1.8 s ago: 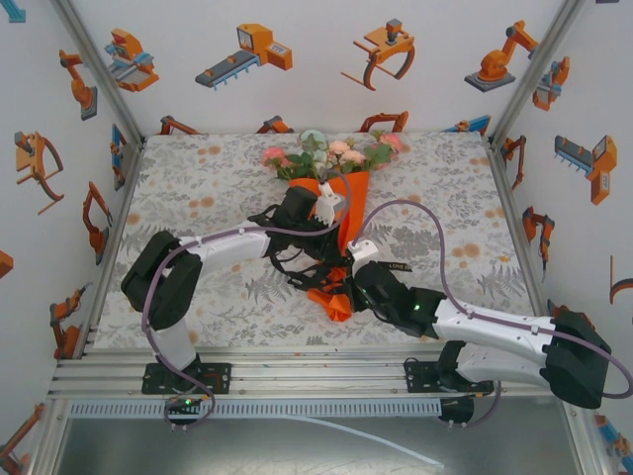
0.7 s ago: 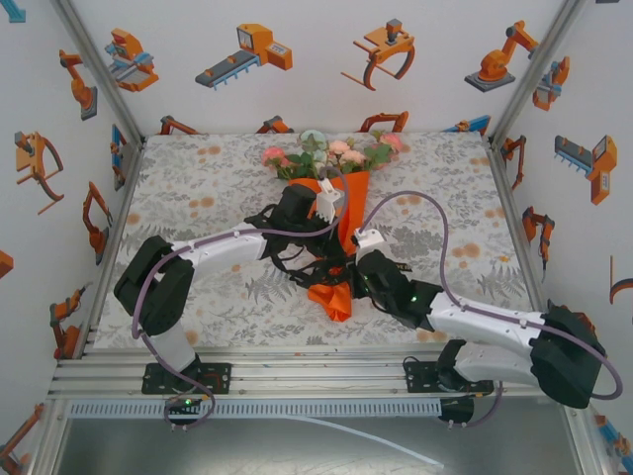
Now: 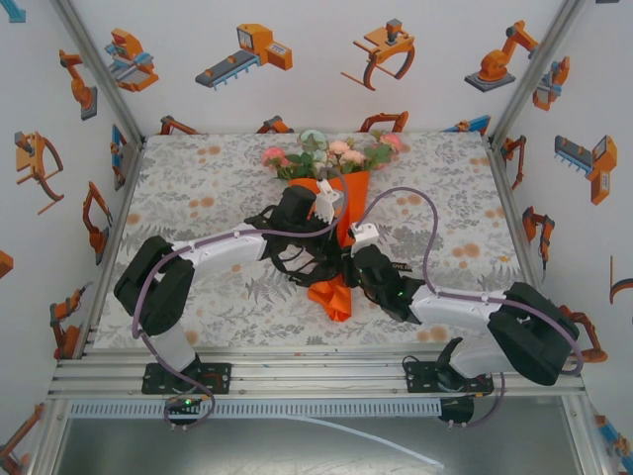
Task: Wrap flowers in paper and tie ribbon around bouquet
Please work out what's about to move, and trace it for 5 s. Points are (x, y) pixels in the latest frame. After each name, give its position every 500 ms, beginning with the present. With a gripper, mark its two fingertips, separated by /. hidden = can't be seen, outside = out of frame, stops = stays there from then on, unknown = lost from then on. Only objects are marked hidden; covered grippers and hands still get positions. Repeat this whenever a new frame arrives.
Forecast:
robot's left gripper: (346, 239)/(346, 239) (346, 239)/(346, 239) (345, 239)/(345, 239) (344, 237)/(344, 237) (337, 236)/(340, 237) (323, 224)/(327, 224) (329, 238)/(332, 239) (334, 246)/(340, 247) (338, 252)/(344, 253) (337, 247)/(337, 247) (331, 240)/(331, 240)

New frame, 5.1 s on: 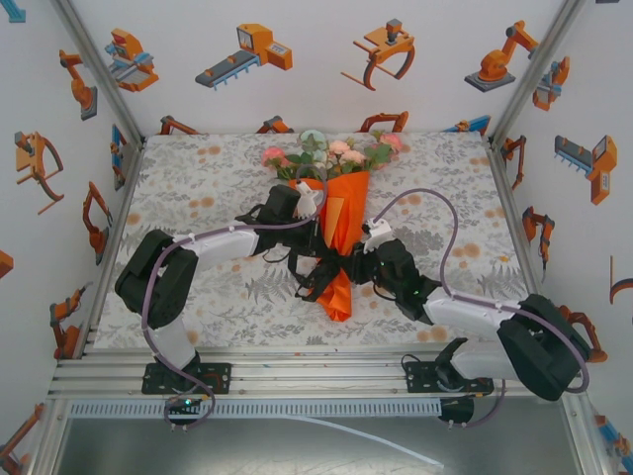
robot's left gripper: (332, 240)/(332, 240) (334, 238)/(334, 238) (336, 237)/(337, 237) (334, 236)/(339, 236) (330, 237)/(337, 237) (324, 233)/(329, 233) (327, 236)/(331, 236) (330, 235)/(336, 235) (328, 237)/(336, 237) (329, 241)/(336, 240) (339, 256)/(339, 256)
robot's right gripper: (344, 249)/(350, 247) (337, 248)/(344, 245) stops

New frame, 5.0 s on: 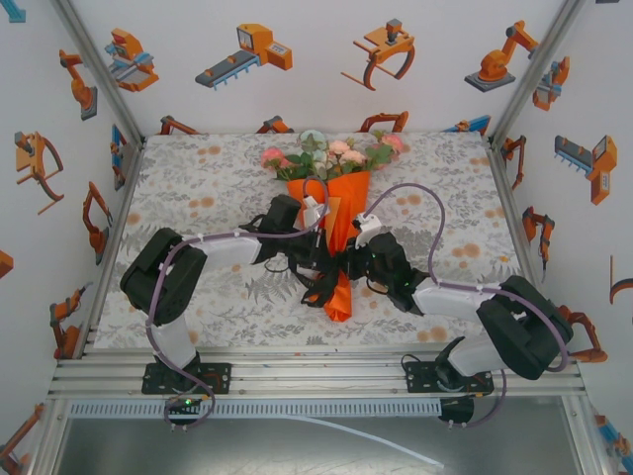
robot's left gripper: (339, 256)/(340, 256) (327, 247)/(327, 247) (328, 245)/(332, 245) (335, 237)/(343, 239) (337, 235)/(343, 236) (343, 238)/(348, 240) (340, 246)/(347, 249) (344, 245)/(344, 245) (345, 235)/(345, 235) stops
robot's right gripper: (339, 245)/(339, 245) (339, 245)/(344, 244) (350, 253)/(354, 252) (349, 258)/(354, 257) (345, 256)/(351, 254) (346, 252)/(347, 252) (346, 251)/(346, 251) (346, 251)/(346, 251) (342, 263)/(346, 261) (353, 236)/(365, 235) (343, 240)/(353, 240)

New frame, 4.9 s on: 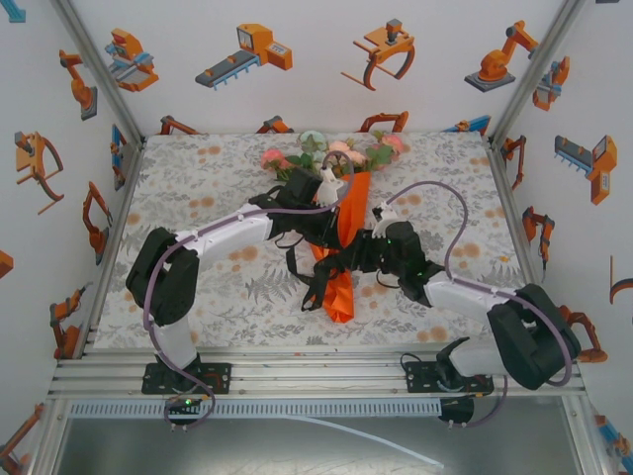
robot's left gripper: (344, 231)/(344, 231) (341, 229)/(346, 231) (282, 228)/(296, 227) (287, 276)/(300, 272) (294, 287)/(308, 284) (292, 285)/(302, 282) (297, 279)/(306, 276) (300, 276)/(301, 275) (287, 254)/(287, 254) (261, 253)/(261, 253) (253, 247)/(253, 247)
robot's right gripper: (343, 240)/(354, 241) (346, 236)/(346, 236) (351, 230)/(351, 230) (352, 232)/(352, 232) (354, 232)/(354, 232) (354, 233)/(354, 233) (355, 229)/(355, 229) (357, 228)/(357, 228) (372, 221)/(372, 221) (391, 237)/(391, 237) (405, 254)/(405, 254)

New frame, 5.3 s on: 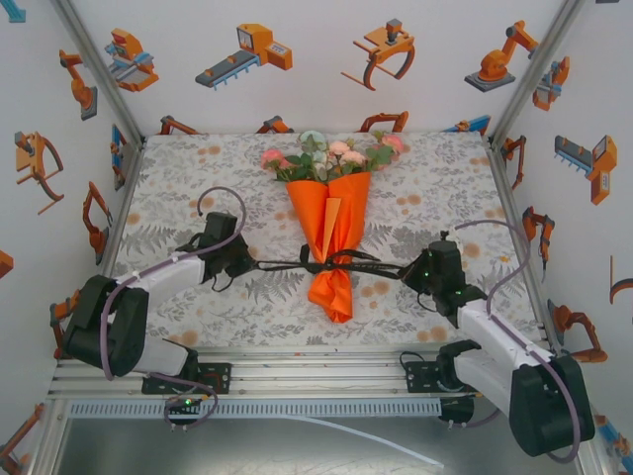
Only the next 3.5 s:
robot's left gripper: (247, 252)/(247, 252) (243, 256)/(243, 256) (242, 260)/(242, 260) (233, 239)/(252, 232) (175, 214)/(211, 205) (149, 251)/(185, 236) (163, 246)/(197, 237) (171, 230)/(204, 224)
robot's right gripper: (412, 262)/(412, 262) (424, 270)/(424, 270) (426, 276)/(426, 276) (423, 235)/(444, 255) (456, 211)/(490, 227) (442, 225)/(475, 236) (436, 222)/(469, 230) (435, 221)/(468, 230)

